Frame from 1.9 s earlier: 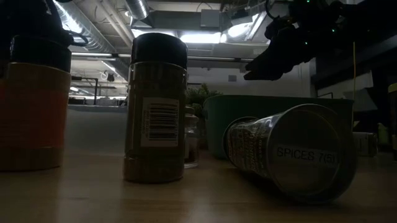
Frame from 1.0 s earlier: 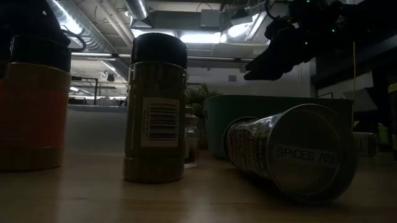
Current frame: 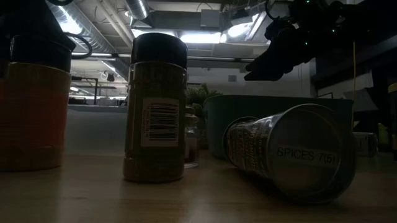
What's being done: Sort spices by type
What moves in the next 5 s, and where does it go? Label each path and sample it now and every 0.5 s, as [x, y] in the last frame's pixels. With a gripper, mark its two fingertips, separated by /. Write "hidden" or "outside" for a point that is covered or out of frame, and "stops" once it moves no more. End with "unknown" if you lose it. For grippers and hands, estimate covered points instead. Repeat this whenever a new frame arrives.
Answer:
pale-label spice bottle: hidden hidden hidden hidden [88, 40] [150, 35] hidden hidden hidden hidden hidden
robot's left gripper: outside/[4, 96] outside/[3, 90] outside/[10, 58] [13, 51]/[37, 36] [80, 45]/[96, 24] [139, 39]/[148, 19] [156, 66]/[166, 54] [149, 92]/[160, 86] [147, 101]/[157, 98] [144, 107]/[155, 106] [146, 107]/[156, 106]

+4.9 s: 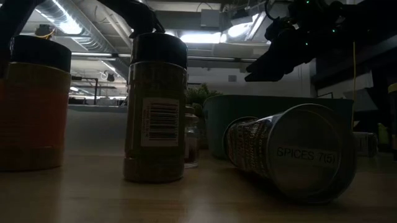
robot's left gripper: [146, 107]/[155, 106] [147, 107]/[156, 106] [149, 107]/[158, 106] [146, 107]/[158, 106] [145, 104]/[155, 102] [147, 84]/[153, 81] [172, 78]/[178, 73] [177, 76]/[181, 71] stops
robot's right gripper: [246, 71]/[245, 81] [246, 71]/[245, 81] [246, 71]/[245, 81] [246, 71]/[245, 81] [245, 70]/[245, 80] [244, 64]/[248, 72] [283, 78]/[293, 86] [314, 115]/[323, 116] [317, 133]/[325, 134] [318, 145]/[326, 145] [318, 146]/[323, 146]

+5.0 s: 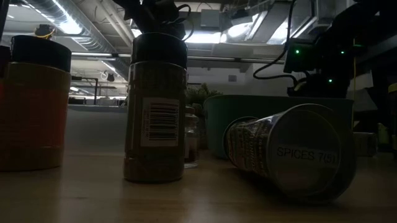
small white-label spice jar: [360, 144] hidden hidden [269, 75] [240, 69] [238, 85] [236, 95] hidden hidden hidden hidden
robot's left gripper: [178, 76]/[182, 71] [178, 76]/[182, 71] [178, 75]/[182, 71] [185, 72]/[188, 66] [207, 79]/[214, 73] [220, 94]/[229, 92] [223, 107]/[232, 107] [225, 106]/[234, 107] [226, 105]/[235, 106] [222, 97]/[230, 98] [173, 76]/[176, 70]
robot's right gripper: [318, 146]/[323, 146] [318, 137]/[322, 137] [302, 101]/[305, 103] [243, 66]/[248, 67] [228, 63]/[232, 64] [237, 76]/[243, 79] [230, 95]/[236, 96] [230, 99]/[237, 100] [230, 102]/[238, 103] [232, 87]/[239, 90] [245, 71]/[250, 76]

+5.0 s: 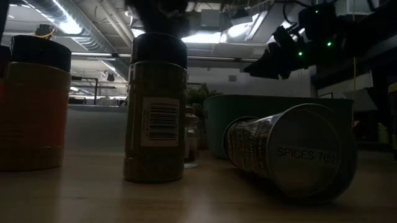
robot's left gripper: [173, 76]/[176, 70] [97, 46]/[102, 31] [36, 16]/outside outside outside outside outside outside outside outside outside
robot's right gripper: [245, 71]/[250, 76] [245, 64]/[249, 72] [248, 74]/[250, 82] [250, 67]/[249, 79] [252, 40]/[245, 58] [255, 36]/[246, 55] stops

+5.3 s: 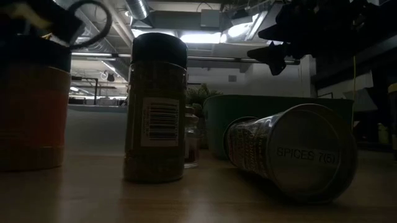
dark red spice container: [2, 105] [2, 105] [7, 60] [46, 10] [189, 5] [222, 41] [225, 86] [227, 113] stops
robot's left gripper: outside outside outside [30, 8]/[30, 7] [194, 0]/outside [237, 60]/[238, 59] [235, 83]/[243, 82] [206, 38]/[212, 32] [180, 34]/[187, 23] [82, 29]/outside [31, 19]/outside
robot's right gripper: [256, 37]/[246, 56] [256, 37]/[246, 56] [256, 37]/[246, 56] [256, 37]/[246, 56] [256, 37]/[246, 56] [256, 37]/[246, 56] [257, 40]/[247, 59] [259, 47]/[249, 65] stops

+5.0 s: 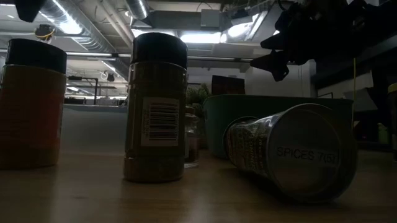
orange-label spice bottle with black cap: [30, 105] [30, 105] [30, 105] [29, 105] [29, 105] [29, 105] [40, 99] [62, 68] [82, 41] [96, 64] [110, 88]
robot's left gripper: [31, 19]/outside [32, 30]/[32, 9] [36, 42]/[38, 26] [32, 61]/[34, 50] [31, 91]/[32, 85] [29, 109]/[29, 106] [34, 108]/[36, 106] [69, 74]/[76, 65] [73, 45]/[85, 39] [92, 65]/[104, 64] [95, 89]/[106, 90]

